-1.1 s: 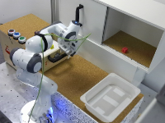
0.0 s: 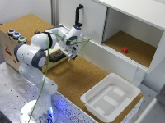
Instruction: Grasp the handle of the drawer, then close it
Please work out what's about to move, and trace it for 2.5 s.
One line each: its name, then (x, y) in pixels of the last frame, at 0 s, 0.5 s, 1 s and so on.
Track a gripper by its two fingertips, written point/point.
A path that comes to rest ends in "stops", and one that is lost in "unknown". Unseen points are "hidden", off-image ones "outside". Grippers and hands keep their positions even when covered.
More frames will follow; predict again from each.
wooden drawer with black handle: (51, 54) (51, 54) (50, 54) (47, 52) (42, 49) (39, 47)
gripper: (71, 58)/(64, 52) (69, 56)/(65, 53) (67, 55)/(65, 53) (64, 53)/(62, 51) (59, 50)/(57, 48) (55, 47)/(53, 46)

